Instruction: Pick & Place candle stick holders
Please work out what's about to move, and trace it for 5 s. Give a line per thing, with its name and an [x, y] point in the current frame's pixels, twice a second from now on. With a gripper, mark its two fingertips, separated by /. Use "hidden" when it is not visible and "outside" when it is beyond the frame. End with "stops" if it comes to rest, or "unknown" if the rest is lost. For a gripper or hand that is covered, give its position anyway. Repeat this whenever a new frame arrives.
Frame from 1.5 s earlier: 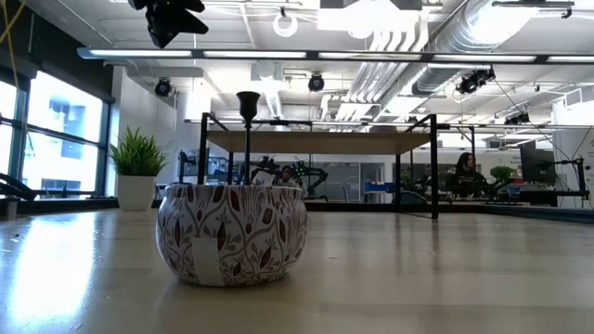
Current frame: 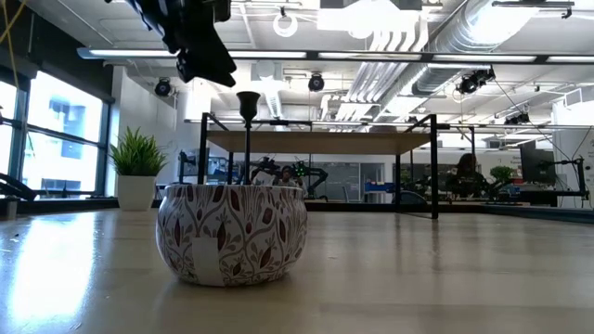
robot's left gripper: [234, 85]/[235, 71] [238, 105]/[239, 96] [249, 96]/[250, 86] [251, 101]/[251, 91] [252, 109]/[253, 100] [251, 110]/[252, 101] [249, 112]/[249, 104] [248, 109]/[248, 108] stops

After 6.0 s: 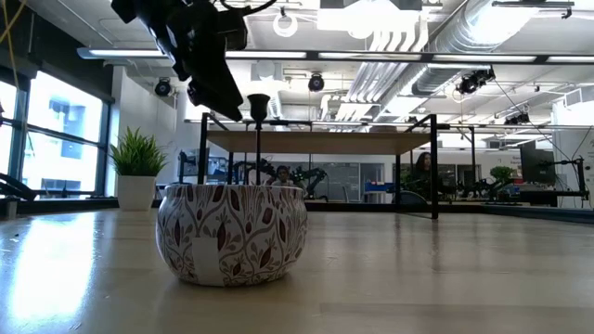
black candlestick holder: [259, 157] [259, 157] [259, 157] [259, 157] [259, 157] [257, 156] [255, 155] [258, 140] [258, 118] [256, 84] [254, 50]
robot's left gripper: [240, 119]/[241, 103] [249, 113]/[251, 96] [257, 108]/[264, 95] [257, 108]/[264, 94] [264, 126]/[271, 115] [263, 127]/[271, 116] [266, 123]/[269, 119] [265, 121]/[269, 117] [269, 78]/[272, 71] outside [260, 8]/[263, 3]

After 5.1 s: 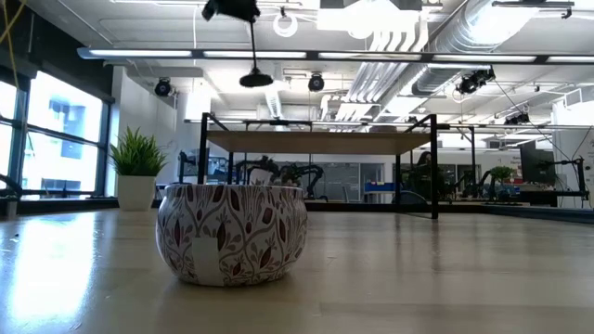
black candlestick holder: [253, 43] [262, 89] [252, 100] stops
robot's left gripper: [256, 19]/[260, 15] [265, 68]/[269, 65] [257, 81]/[262, 78] [256, 89]/[261, 87] [254, 93]/[264, 87] [259, 87]/[269, 80] [257, 73]/[267, 67] [252, 15]/[260, 3] outside outside outside

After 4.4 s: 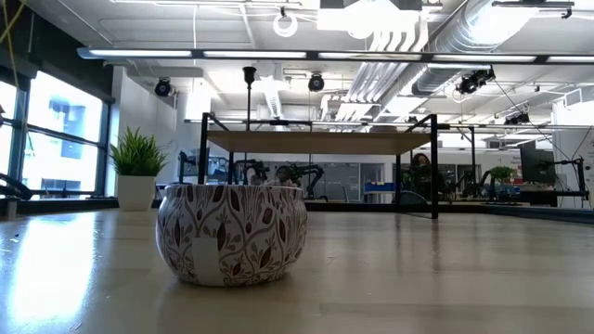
robot's left gripper: outside outside outside outside outside [257, 54]/[253, 19] [258, 94]/[245, 60] [262, 94]/[241, 48] [253, 130]/[217, 99] [272, 149]/[236, 128] [258, 167]/[216, 151]

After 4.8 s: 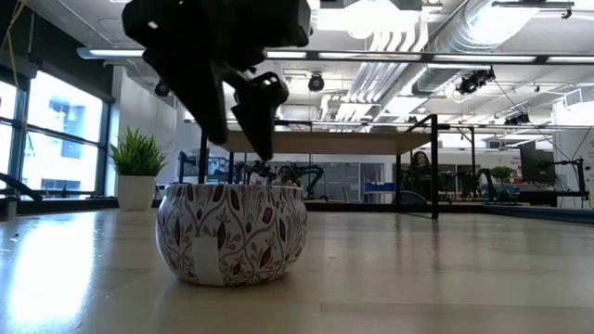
robot's left gripper: [266, 158]/[222, 142] [265, 168]/[225, 144] [277, 187]/[241, 177] [278, 186]/[244, 179] [278, 186]/[244, 180] [278, 186]/[243, 180] [273, 203]/[235, 200] [269, 219]/[230, 216] [264, 222]/[223, 218] [258, 221]/[230, 219] [254, 221]/[228, 219]

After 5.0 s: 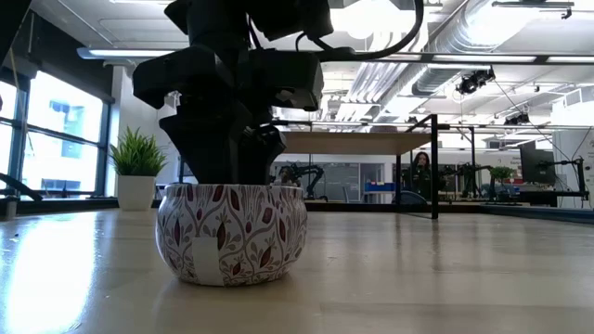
small grey round candle holder: hidden hidden [237, 178] [256, 134] [274, 89] [290, 40] [289, 13] [286, 13] [285, 13] [288, 10] [309, 18]
robot's left gripper: [254, 221]/[228, 219] [237, 207]/[211, 205] [244, 186]/[221, 182] [271, 144]/[254, 137] [287, 112]/[272, 100] [295, 59]/[284, 40] [295, 30]/[286, 9] [289, 31]/[279, 10] [289, 31]/[279, 10] [289, 31]/[279, 10] [302, 4]/outside

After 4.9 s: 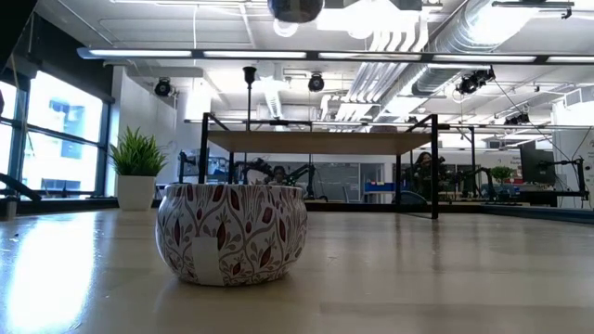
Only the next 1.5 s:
small grey round candle holder: [295, 2] [363, 81] [431, 160] [471, 207]
robot's left gripper: [297, 16]/outside outside outside outside

